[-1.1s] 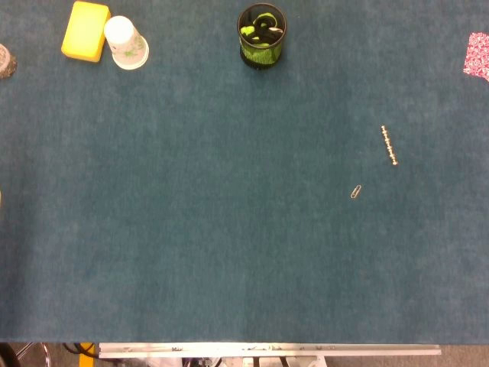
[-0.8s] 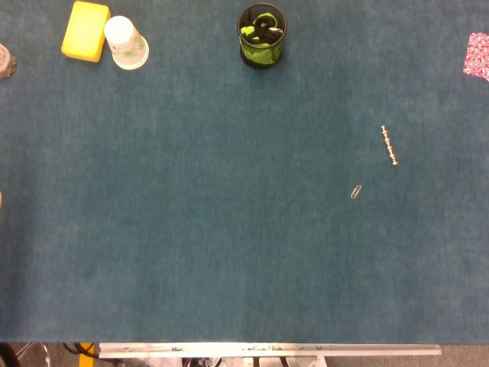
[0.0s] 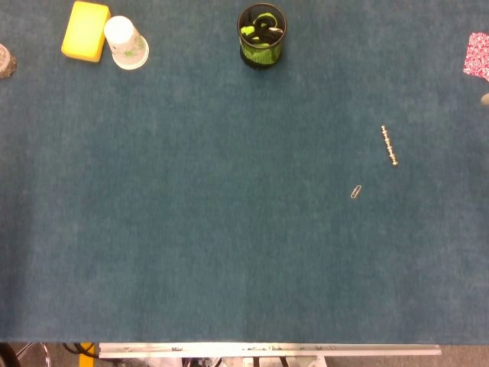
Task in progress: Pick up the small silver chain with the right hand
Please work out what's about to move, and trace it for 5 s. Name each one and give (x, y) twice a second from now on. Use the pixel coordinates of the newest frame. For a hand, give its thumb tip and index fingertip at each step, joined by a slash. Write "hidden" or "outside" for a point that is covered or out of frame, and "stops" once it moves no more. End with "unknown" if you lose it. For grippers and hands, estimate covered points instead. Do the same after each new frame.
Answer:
small silver chain: (390, 145) (390, 145) (390, 145) (390, 145) (389, 146) (384, 150) (382, 154) stops
right robot hand: (487, 122)/(483, 103) (464, 129)/(445, 119) (424, 132)/(408, 125) (410, 135)/(395, 129) (403, 136)/(388, 131) (385, 146)/(371, 142) (379, 146)/(367, 138) (384, 145)/(375, 130) (386, 156)/(381, 134) (380, 155)/(376, 143) (375, 160)/(370, 148)

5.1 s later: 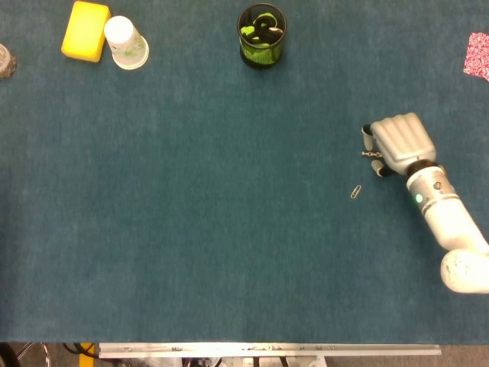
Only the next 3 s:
small silver chain: (382, 155) (382, 155) (383, 155) (384, 153) (382, 152) (363, 166) (349, 187)
right robot hand: (374, 161)/(369, 149) (369, 159)/(366, 150) (370, 158)/(368, 151) (370, 156)/(368, 150) (367, 154)/(364, 147) (348, 167)/(345, 160) (335, 187)/(331, 181)

